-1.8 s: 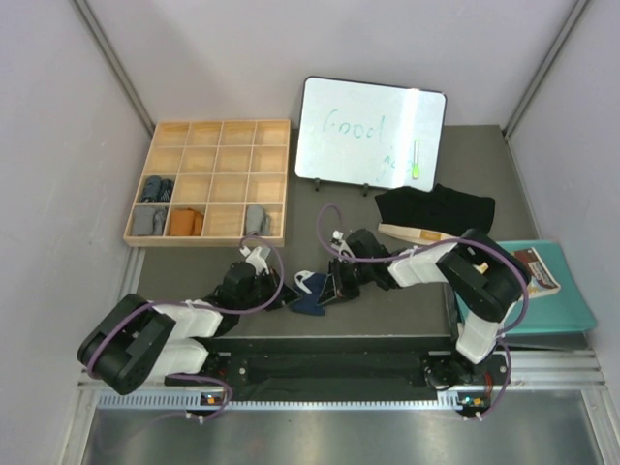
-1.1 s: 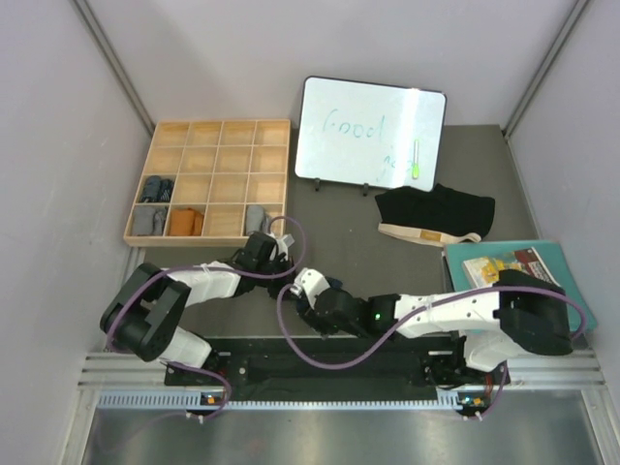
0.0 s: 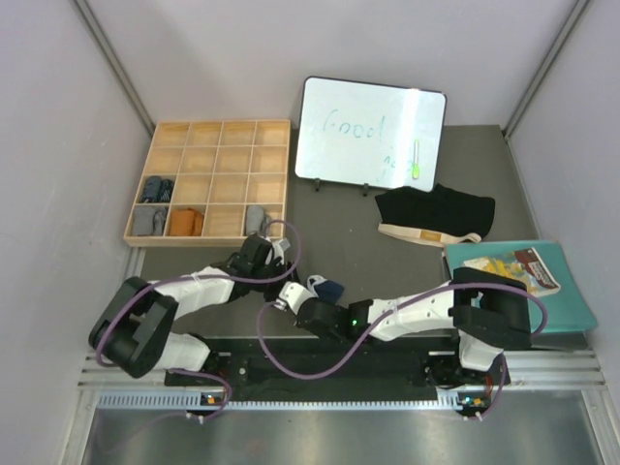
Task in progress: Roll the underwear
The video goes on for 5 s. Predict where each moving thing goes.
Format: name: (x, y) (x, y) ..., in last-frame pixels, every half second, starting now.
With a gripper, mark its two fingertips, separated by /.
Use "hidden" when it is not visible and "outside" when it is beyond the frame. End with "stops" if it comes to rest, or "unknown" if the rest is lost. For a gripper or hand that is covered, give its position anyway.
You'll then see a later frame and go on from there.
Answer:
navy underwear with white trim: (325, 290) (316, 306) (318, 305) (321, 302) (322, 301) (322, 301) (323, 301) (328, 300) stops
robot's left gripper: (298, 304)/(309, 301) (285, 302)/(296, 301) (299, 293)/(309, 294) (306, 300)/(315, 302) (307, 307)/(314, 309) (308, 302)/(315, 304) (316, 299)/(316, 299) (322, 296)/(322, 296) stops
robot's right gripper: (312, 318)/(312, 318) (314, 322)/(314, 322) (319, 317)/(319, 317) (324, 314)/(324, 314) (323, 312)/(323, 312) (323, 312)/(323, 312) (319, 304)/(327, 307) (334, 296)/(350, 298) (333, 292)/(350, 291) (328, 299)/(338, 296) (330, 301)/(330, 301)

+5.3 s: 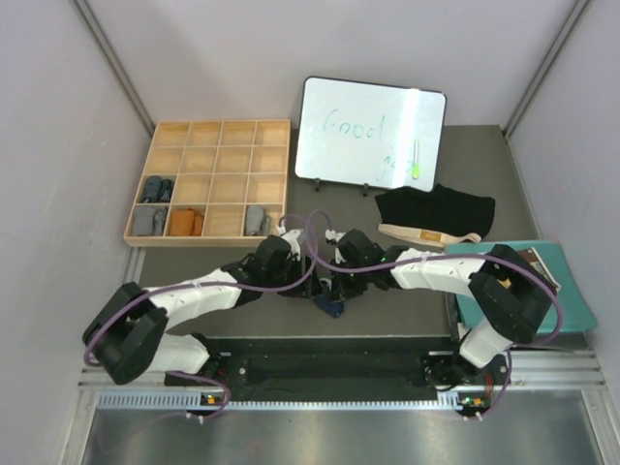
navy underwear with white trim: (329, 298) (320, 269) (310, 240) (309, 239) (311, 240) (290, 231) (262, 220) (243, 217) (232, 219) stops
robot's left gripper: (305, 289)/(323, 291) (280, 249)/(298, 249) (288, 236)/(300, 235) (300, 237)/(307, 236) (308, 238)/(309, 237) (293, 223)/(294, 223) (256, 209)/(257, 209) (239, 214)/(239, 214) (230, 219)/(231, 218) (226, 224)/(227, 224) (220, 225)/(234, 221)
robot's right gripper: (332, 299)/(332, 299) (326, 263)/(326, 263) (315, 241)/(315, 241) (313, 240)/(313, 240) (313, 242)/(313, 242) (327, 234)/(337, 240) (341, 242)/(352, 246) (343, 246)/(352, 249) (343, 251)/(353, 255) (345, 253)/(354, 256) (348, 254)/(357, 257)

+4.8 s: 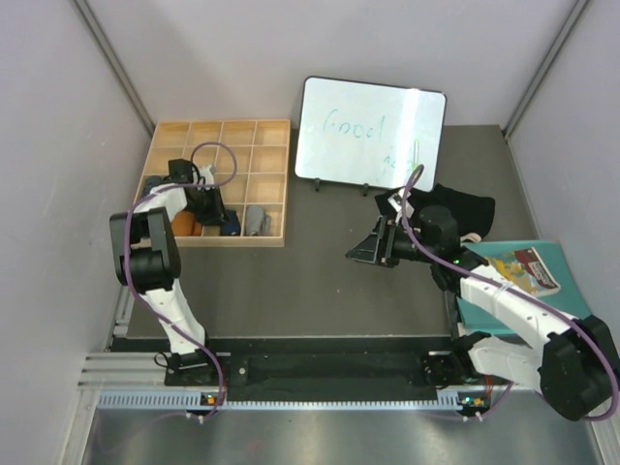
black underwear with beige waistband: (435, 213) (435, 213) (435, 213) (435, 213) (435, 213) (431, 217) (390, 245) (360, 277) stops
robot's left gripper: (224, 224)/(229, 223) (215, 221)/(235, 216) (200, 199)/(228, 193) (222, 216)/(251, 214) (226, 215)/(256, 215) (225, 215)/(255, 214) (233, 219)/(261, 217) (253, 272)/(277, 266) (265, 298)/(285, 290) (272, 293)/(289, 285) (279, 288)/(292, 281)
robot's right gripper: (346, 254)/(355, 257) (351, 257)/(361, 259) (362, 258)/(376, 259) (366, 224)/(385, 226) (374, 219)/(392, 220) (384, 230)/(384, 230) (341, 278)/(341, 278) (312, 329)/(323, 323) (317, 340)/(326, 334) (318, 346)/(328, 339) (322, 340)/(330, 335)

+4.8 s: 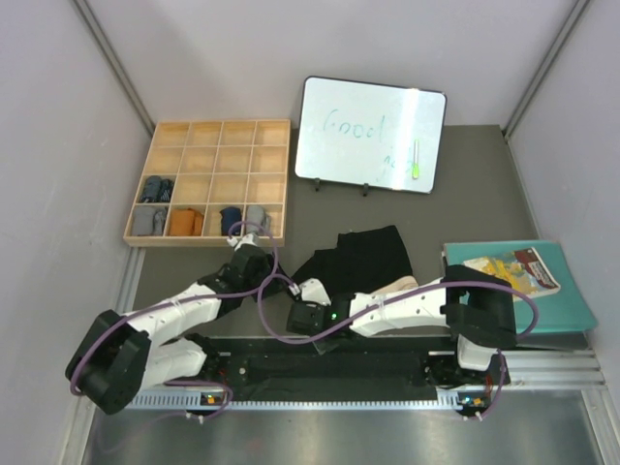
black underwear with beige waistband: (356, 276) (356, 276) (356, 276) (341, 280) (342, 284) (344, 287) (350, 284) (355, 283) (359, 283) stops
robot's left gripper: (276, 289)/(291, 282) (283, 285)/(294, 280) (288, 285)/(288, 285) (273, 289)/(273, 289) (282, 267)/(282, 267) (324, 248)/(324, 248) (354, 241)/(354, 241) (368, 244)/(368, 244) (372, 247)/(372, 247) (379, 248)/(379, 248) (383, 247)/(398, 249)
robot's right gripper: (323, 343)/(331, 338) (322, 337)/(330, 332) (324, 334)/(327, 332) (312, 339)/(312, 339) (302, 328)/(302, 328) (352, 311)/(352, 311) (368, 309)/(368, 309) (381, 310)/(381, 310) (387, 314)/(387, 314) (388, 315)/(393, 316) (389, 303)/(406, 307)

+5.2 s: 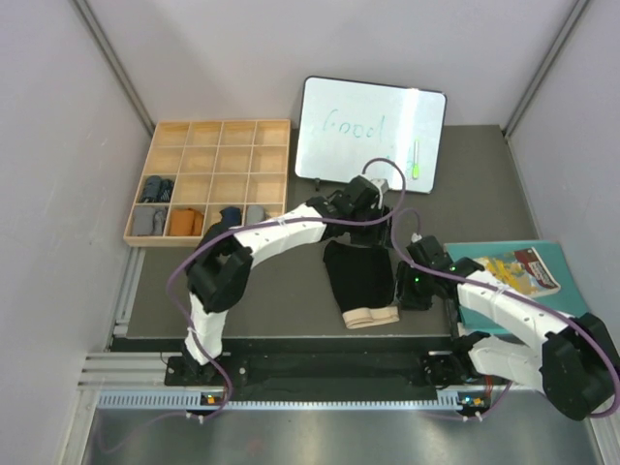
robot's left gripper: (376, 245)/(392, 247) (328, 266)/(347, 266) (321, 249)/(334, 249) (327, 245)/(330, 246) (331, 221)/(347, 224) (316, 287)/(337, 284) (323, 297)/(342, 292) (332, 305)/(338, 303) (331, 307)/(331, 307) (323, 288)/(338, 287) (345, 309)/(355, 309)
robot's right gripper: (390, 304)/(401, 307) (389, 315)/(392, 316) (390, 316)/(390, 316) (390, 316)/(390, 316) (390, 316)/(390, 316) (384, 316)/(385, 316) stops

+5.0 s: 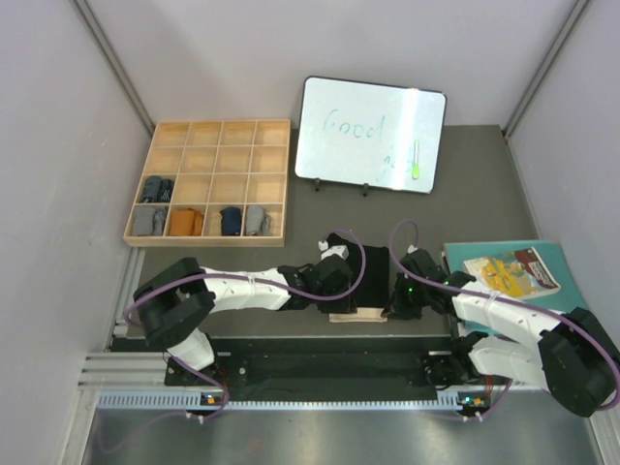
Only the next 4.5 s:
black underwear with beige waistband: (356, 279) (353, 278) (351, 278) (349, 278) (346, 277) (345, 276) (343, 275) (341, 276) stops
robot's left gripper: (345, 309)/(355, 310) (346, 311)/(355, 311) (347, 311)/(356, 311) (336, 310)/(349, 310) (317, 313)/(328, 313) (325, 310)/(326, 310) (327, 310)/(327, 310) (324, 310)/(324, 310) (324, 310)/(324, 310) (317, 308)/(317, 308)
robot's right gripper: (384, 315)/(384, 315) (381, 305)/(382, 305) (358, 308)/(358, 308) (355, 313)/(355, 313) (351, 313)/(352, 313) (351, 312)/(351, 312) (334, 299)/(334, 299) (328, 308)/(328, 308) (326, 309)/(328, 309) (315, 307)/(329, 306)

